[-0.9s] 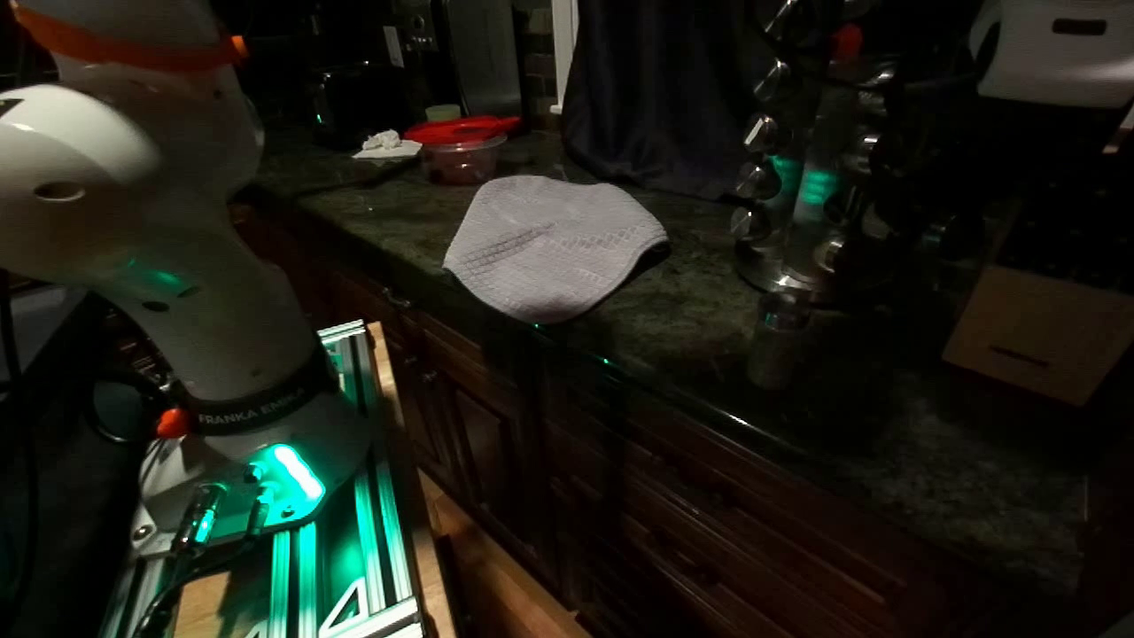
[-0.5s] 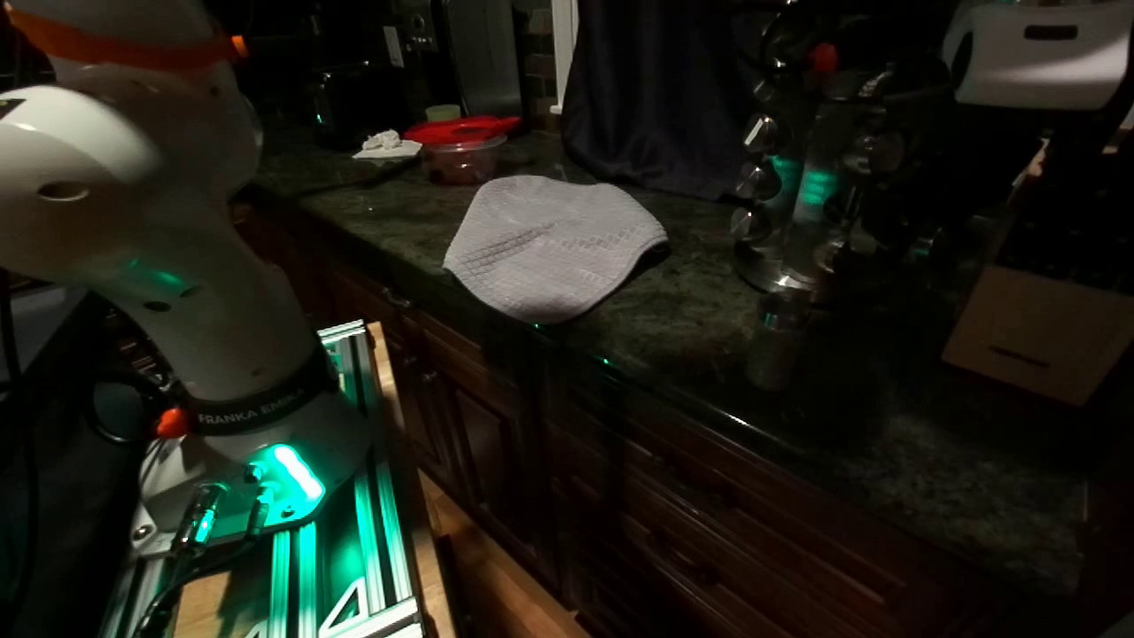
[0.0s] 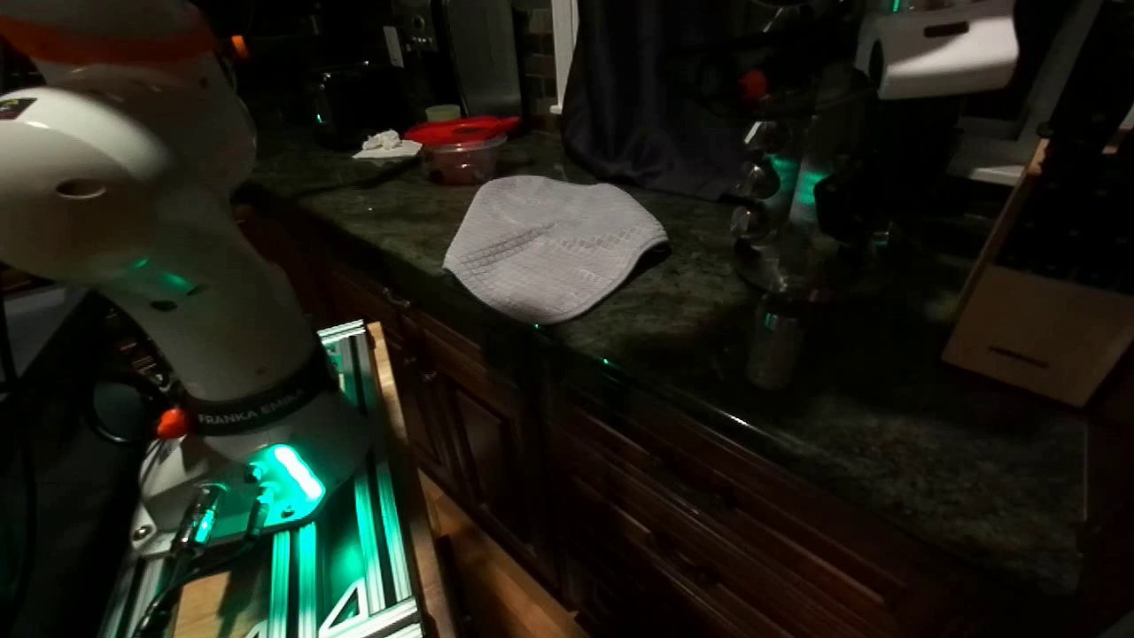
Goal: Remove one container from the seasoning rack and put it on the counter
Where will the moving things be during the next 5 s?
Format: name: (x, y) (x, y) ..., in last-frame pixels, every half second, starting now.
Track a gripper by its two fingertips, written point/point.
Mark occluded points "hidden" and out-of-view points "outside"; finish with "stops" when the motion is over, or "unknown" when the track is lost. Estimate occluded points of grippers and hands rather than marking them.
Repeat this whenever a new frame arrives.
glass spice jar with silver lid: (762, 225) (762, 225) (767, 226) (772, 223) (760, 223) (738, 232) (733, 249) (728, 266) (725, 277) stops
black two-finger gripper: (868, 268)/(817, 245) (810, 274)/(765, 250) (804, 265)/(758, 242) (786, 257)/(757, 226) (762, 254)/(744, 218) (745, 257)/(724, 224) (739, 269)/(719, 237) (733, 280)/(715, 251) (734, 282)/(712, 255) (744, 269)/(710, 247) (754, 255)/(708, 239)

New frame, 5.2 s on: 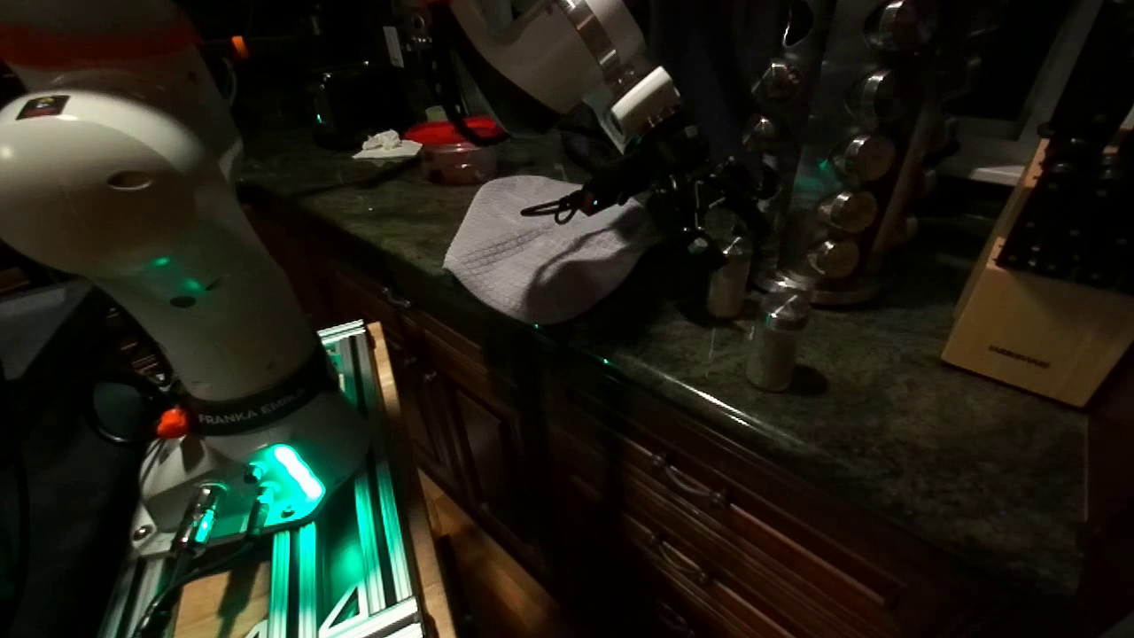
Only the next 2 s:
black two-finger gripper: (758, 250)/(707, 236) (756, 236)/(705, 224) (753, 223)/(702, 216) (751, 213)/(701, 213) (753, 206)/(703, 211)

